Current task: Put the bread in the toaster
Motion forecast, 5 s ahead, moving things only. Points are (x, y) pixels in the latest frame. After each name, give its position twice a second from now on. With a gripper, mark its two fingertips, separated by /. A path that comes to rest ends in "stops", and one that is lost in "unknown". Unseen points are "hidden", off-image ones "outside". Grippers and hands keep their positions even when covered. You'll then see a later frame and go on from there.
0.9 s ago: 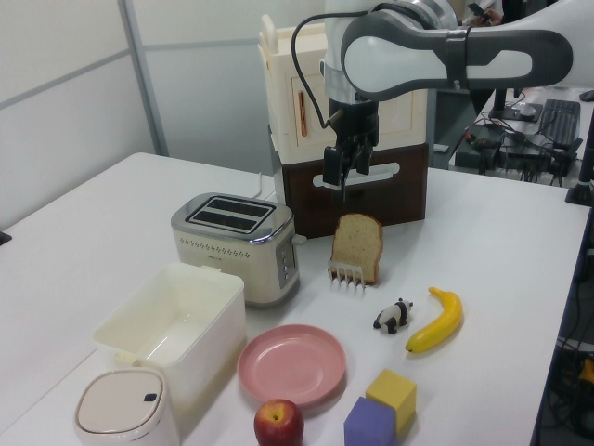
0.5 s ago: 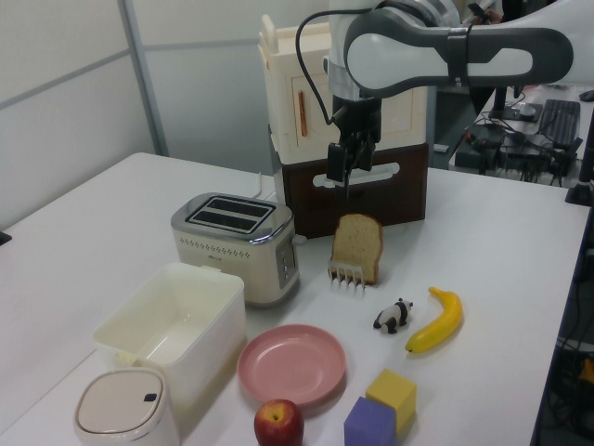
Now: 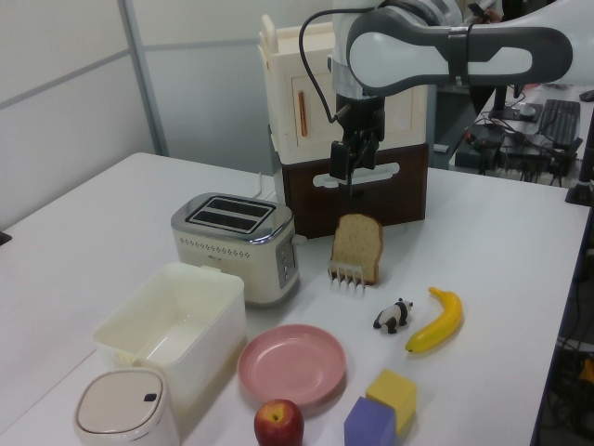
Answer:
slice of bread: (356, 249) (356, 249) (356, 249) (356, 249) (356, 249) (356, 249) (354, 249) (332, 240) (319, 218) (330, 175) (308, 169)
metal toast rack: (350, 269) (350, 269) (350, 269) (350, 269) (350, 269) (350, 268) (349, 264) (334, 269) (324, 274) stops
gripper: (368, 170)/(344, 193) (355, 186)/(330, 206) (377, 189)/(351, 208) (383, 198)/(358, 219) (382, 201)/(358, 223) (371, 218)/(354, 237) (362, 228)/(358, 232) (331, 230)/(329, 233) (320, 205)/(317, 208) (337, 148)/(333, 151) (319, 157)/(315, 161)

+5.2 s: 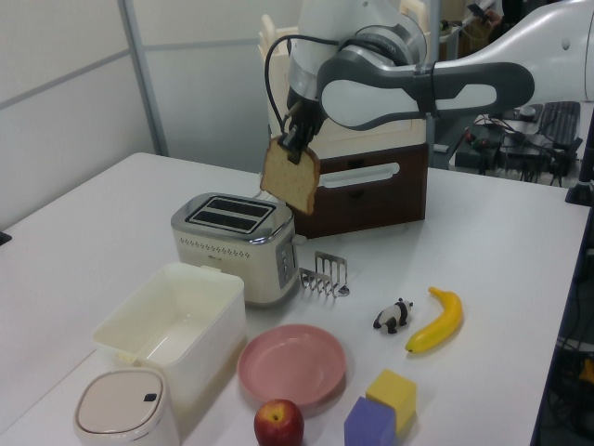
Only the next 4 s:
slice of bread: (291, 175) (268, 173) (242, 187) (234, 193) (234, 200) (232, 206) (224, 230) stops
gripper: (297, 157)/(294, 161) (274, 156)/(270, 159) (249, 169)/(246, 172) (243, 178)/(240, 181) (244, 189)/(241, 193) (250, 190)/(239, 204) (261, 184)/(239, 213) (316, 170)/(290, 196) (357, 148)/(330, 173)

